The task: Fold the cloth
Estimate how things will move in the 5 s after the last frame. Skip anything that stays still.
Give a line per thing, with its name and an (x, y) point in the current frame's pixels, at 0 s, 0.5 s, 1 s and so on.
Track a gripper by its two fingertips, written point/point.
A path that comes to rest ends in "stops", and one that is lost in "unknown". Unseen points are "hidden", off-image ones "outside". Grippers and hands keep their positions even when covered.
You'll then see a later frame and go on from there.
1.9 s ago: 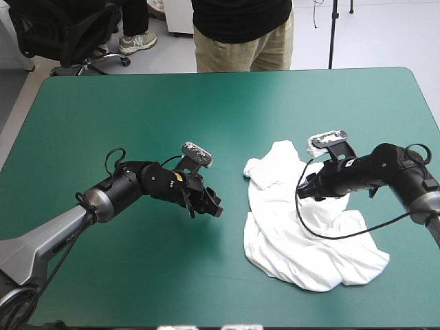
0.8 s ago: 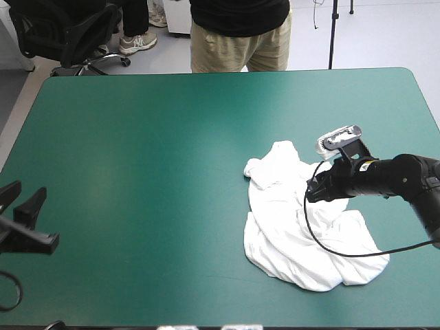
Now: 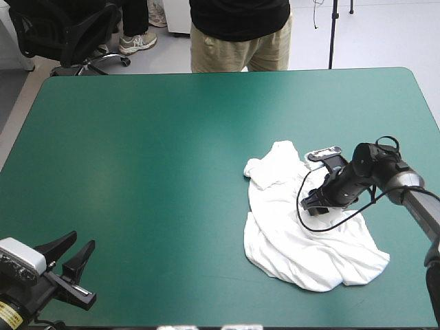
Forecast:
white t-shirt: (305, 225) (299, 223) (221, 225) (190, 225) (190, 225) (190, 225) (190, 225) (190, 225) (190, 225) (190, 225) (192, 221)
left gripper: (75, 232)/(93, 241) (75, 231)/(93, 240) (68, 227)/(88, 235) (62, 225)/(81, 231) (52, 228)/(75, 225) (61, 217)/(83, 213) (79, 198)/(99, 198) (98, 180)/(114, 183) (109, 185)/(116, 187) (113, 187)/(117, 188) (111, 177)/(115, 179)
right gripper: (323, 213)/(310, 208) (303, 201)/(299, 199) (221, 209)/(218, 207) (196, 207)/(183, 199) (240, 181)/(222, 166) (262, 173)/(243, 155) (267, 177)/(248, 160) (272, 180)/(252, 163) (283, 176)/(265, 158) (284, 186)/(267, 168) (276, 180)/(265, 168)

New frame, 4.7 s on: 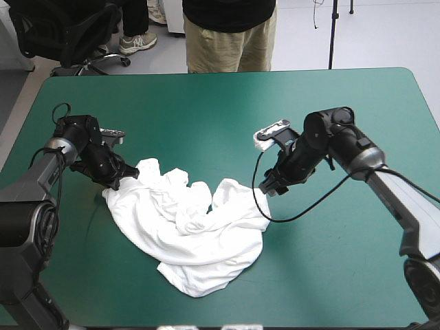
white t-shirt: (190, 225) (193, 219) (195, 199) (198, 127) (196, 137) (209, 169) (213, 170) (215, 167) stops
left gripper: (113, 187)/(117, 188) (109, 171)/(113, 173) (98, 143)/(102, 145) (48, 62)/(51, 64) (4, 38)/(5, 40) (38, 55)/(42, 58) (112, 84)/(116, 85) (140, 95)/(149, 96) (145, 96)/(159, 98) (149, 97)/(167, 102) (205, 221)/(216, 230)
right gripper: (281, 192)/(266, 176) (272, 172)/(264, 162) (271, 144)/(268, 141) (313, 88)/(310, 84) (362, 64)/(360, 59) (334, 103)/(331, 100) (296, 120)/(294, 118) (299, 114)/(293, 106) (314, 118)/(303, 103) (335, 114)/(322, 95) (336, 129)/(323, 111)

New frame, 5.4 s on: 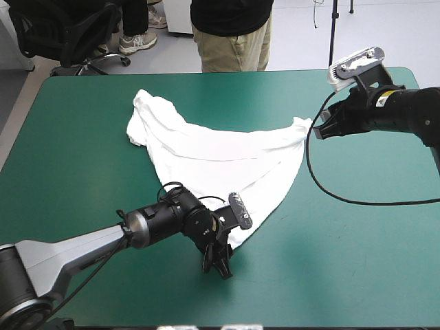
white t-shirt: (215, 166) (215, 166) (215, 166) (215, 166) (228, 145) (251, 127) (250, 123) (224, 142) (238, 174) (242, 181) (243, 188)
left gripper: (220, 243)/(229, 253) (224, 241)/(227, 243) (225, 240)/(228, 243) (225, 239)/(228, 242) (213, 195)/(215, 198) (154, 107)/(157, 109) (83, 35)/(87, 38) (53, 8)/(57, 12) (133, 53)/(137, 56) (167, 72)/(170, 74) (166, 82)/(180, 85)
right gripper: (336, 131)/(322, 113) (337, 126)/(324, 110) (317, 136)/(306, 119) (304, 135)/(299, 130) (305, 102)/(302, 99) (331, 68)/(329, 64) (366, 59)/(364, 54) (388, 74)/(386, 69) (342, 98)/(339, 95) (319, 102)/(316, 99) (318, 105)/(308, 91)

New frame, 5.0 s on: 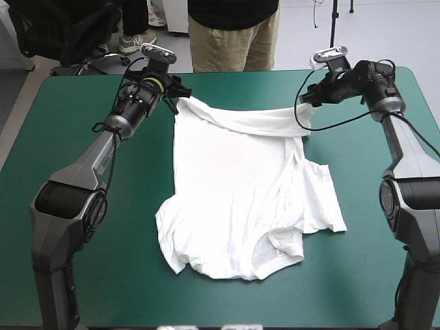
white t-shirt: (243, 188) (243, 188) (243, 188) (243, 188) (243, 188) (243, 188) (243, 188) (243, 188) (243, 187) (236, 158) (215, 114)
left gripper: (166, 82)/(181, 86) (149, 99)/(165, 103) (164, 237)/(175, 250) (169, 249)/(179, 260) (173, 250)/(180, 258) (176, 252)/(181, 257) (179, 253)/(181, 256) (178, 252)/(181, 255) (175, 242)/(178, 245) (128, 116)/(131, 119) (35, 9)/(39, 12)
right gripper: (318, 105)/(307, 91) (338, 94)/(326, 75) (339, 160)/(327, 146) (340, 163)/(326, 149) (339, 184)/(326, 169) (339, 206)/(326, 188) (338, 223)/(326, 205) (334, 224)/(327, 214) (331, 216)/(327, 213) (340, 127)/(337, 123) (375, 51)/(373, 46)

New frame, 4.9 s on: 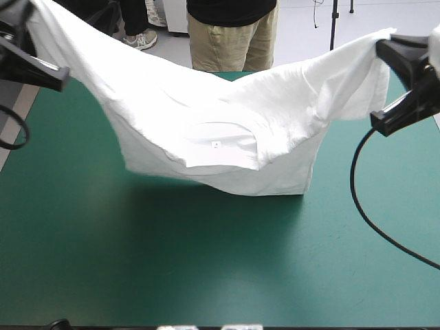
white t-shirt: (214, 109) (222, 134) (229, 159) (234, 175) (234, 177) (234, 177) (234, 177) (234, 177) (234, 177) (234, 177) (233, 165)
left gripper: (27, 4)/(32, 7) (74, 32)/(77, 35) (120, 60)/(123, 63) (144, 80)/(152, 82) (134, 94)/(152, 97) (137, 151)/(154, 154) (140, 207)/(156, 211) (144, 242)/(157, 245) (148, 242)/(157, 245) (153, 243)/(157, 244) (154, 214)/(157, 216)
right gripper: (379, 47)/(377, 43) (356, 67)/(354, 63) (333, 86)/(330, 83) (322, 95)/(317, 89) (333, 94)/(321, 79) (339, 128)/(328, 110) (346, 162)/(334, 141) (348, 191)/(337, 172) (343, 213)/(335, 201) (338, 235)/(333, 231) (331, 199)/(328, 196)

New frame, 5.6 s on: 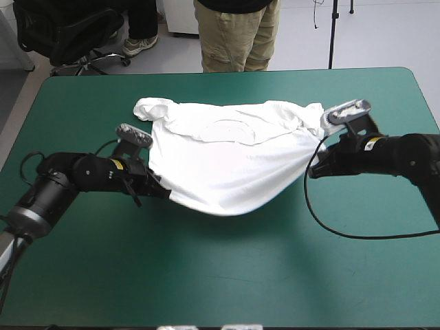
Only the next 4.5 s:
white t-shirt: (230, 150) (242, 126) (214, 108) (236, 80) (231, 78) (228, 102) (225, 136) (222, 170) (222, 188) (222, 190)
left gripper: (154, 178)/(157, 180) (103, 53)/(107, 54) (62, 0)/(66, 0) outside (133, 50)/(136, 52) (127, 96)/(130, 99) (120, 158)/(123, 161) (112, 220)/(115, 223) (109, 250)/(112, 252) (114, 253)/(117, 256)
right gripper: (324, 155)/(321, 151) (361, 47)/(359, 45) (399, 0)/(397, 0) outside (310, 43)/(307, 39) (315, 90)/(313, 87) (322, 155)/(320, 151) (330, 219)/(327, 216) (332, 249)/(329, 245) (329, 250)/(327, 246)

